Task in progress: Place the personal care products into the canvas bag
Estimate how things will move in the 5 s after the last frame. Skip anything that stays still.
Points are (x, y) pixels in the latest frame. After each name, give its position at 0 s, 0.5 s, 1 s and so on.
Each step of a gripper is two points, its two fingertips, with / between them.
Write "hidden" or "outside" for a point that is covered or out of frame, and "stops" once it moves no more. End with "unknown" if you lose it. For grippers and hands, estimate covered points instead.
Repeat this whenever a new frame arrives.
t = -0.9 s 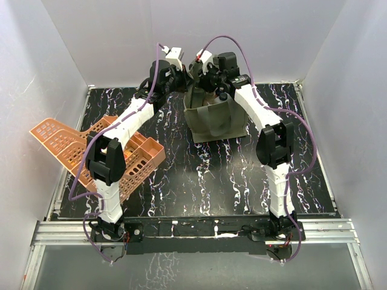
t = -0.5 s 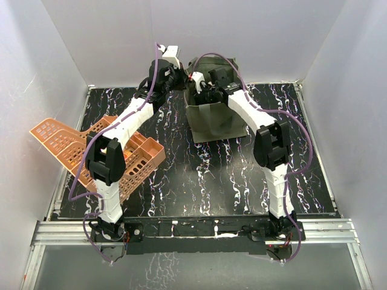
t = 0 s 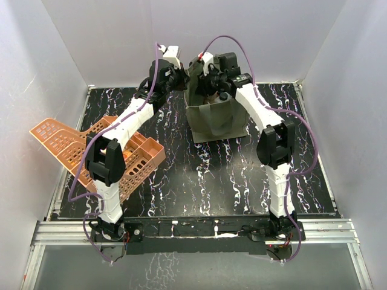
robot's left gripper: (190, 78)/(190, 78) (189, 78)/(190, 78) (190, 79)/(191, 79) (193, 80)/(194, 80) (192, 81)/(193, 81) (187, 80)/(188, 80) (185, 78)/(186, 78) (183, 77)/(183, 77) (184, 69)/(185, 69) (185, 71)/(186, 71) (177, 69)/(190, 72)
robot's right gripper: (195, 93)/(198, 90) (196, 77)/(203, 72) (198, 80)/(204, 77) (199, 83)/(203, 81) (198, 85)/(201, 83) (196, 88)/(198, 86) (192, 114)/(193, 113) (191, 105)/(193, 103) (195, 82)/(197, 81) (199, 70)/(202, 69) (205, 67)/(214, 62)

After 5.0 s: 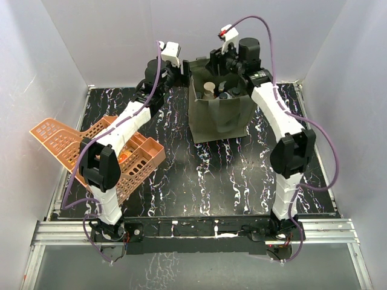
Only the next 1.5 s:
robot's left gripper: (176, 68)/(191, 71) (152, 56)/(176, 60) (145, 53)/(169, 58) (144, 60)/(169, 64)
robot's right gripper: (207, 65)/(217, 59) (247, 45)/(274, 39) (250, 55)/(277, 50) (254, 56)/(282, 52)

